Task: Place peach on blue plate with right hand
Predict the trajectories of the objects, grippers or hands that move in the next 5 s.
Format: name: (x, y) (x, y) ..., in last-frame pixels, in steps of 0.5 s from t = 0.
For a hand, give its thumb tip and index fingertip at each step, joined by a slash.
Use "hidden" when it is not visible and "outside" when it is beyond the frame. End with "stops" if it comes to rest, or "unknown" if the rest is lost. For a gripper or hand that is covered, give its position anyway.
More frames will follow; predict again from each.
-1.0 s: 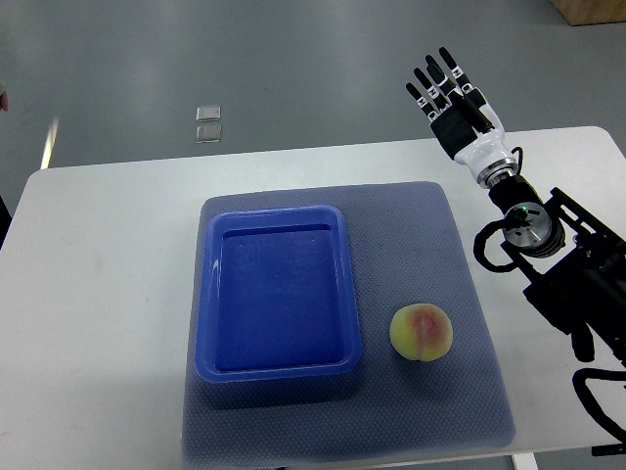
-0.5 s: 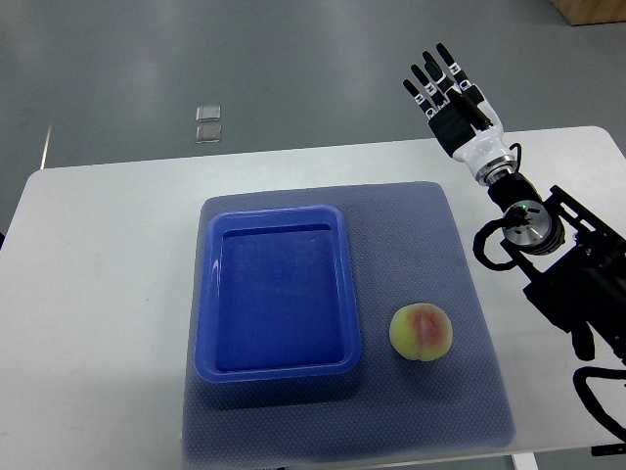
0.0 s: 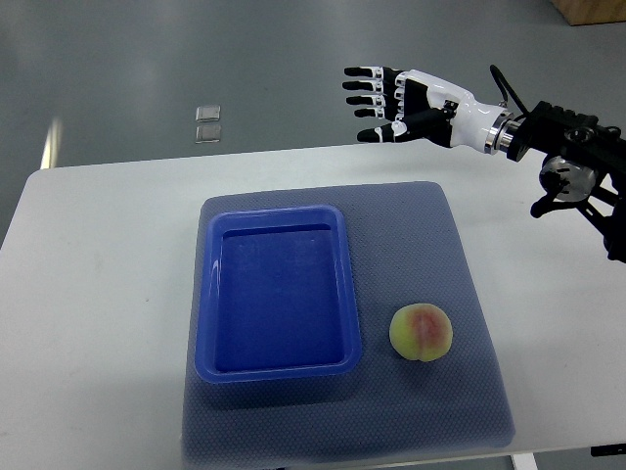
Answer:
yellow-red peach: (421, 332) (421, 332) (421, 332) (421, 332) (421, 332) (421, 332) (421, 310) (433, 229) (391, 171) (300, 216) (274, 265)
right robot hand: (359, 137)/(345, 71) (453, 249)/(389, 203) (450, 296)/(390, 246) (449, 329)/(393, 277) (446, 351)/(391, 297) (443, 362)/(392, 305) (438, 336)/(394, 287) (447, 256)/(403, 209) (406, 199)/(361, 150) (313, 240)/(274, 198) (287, 287)/(250, 247)

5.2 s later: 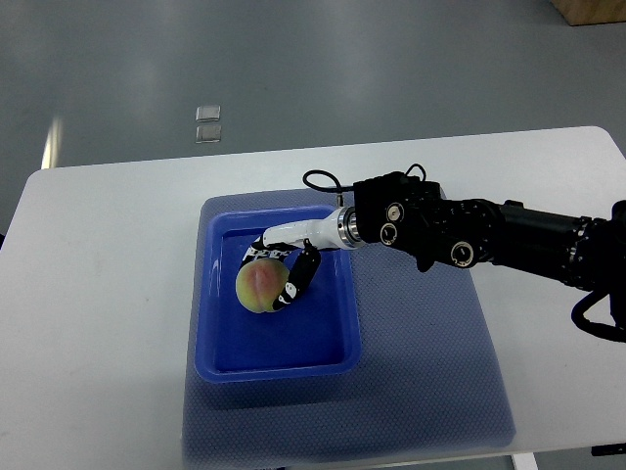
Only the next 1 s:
right robot hand: (276, 306)/(241, 267) (294, 209)/(253, 151) (402, 71)/(376, 25)

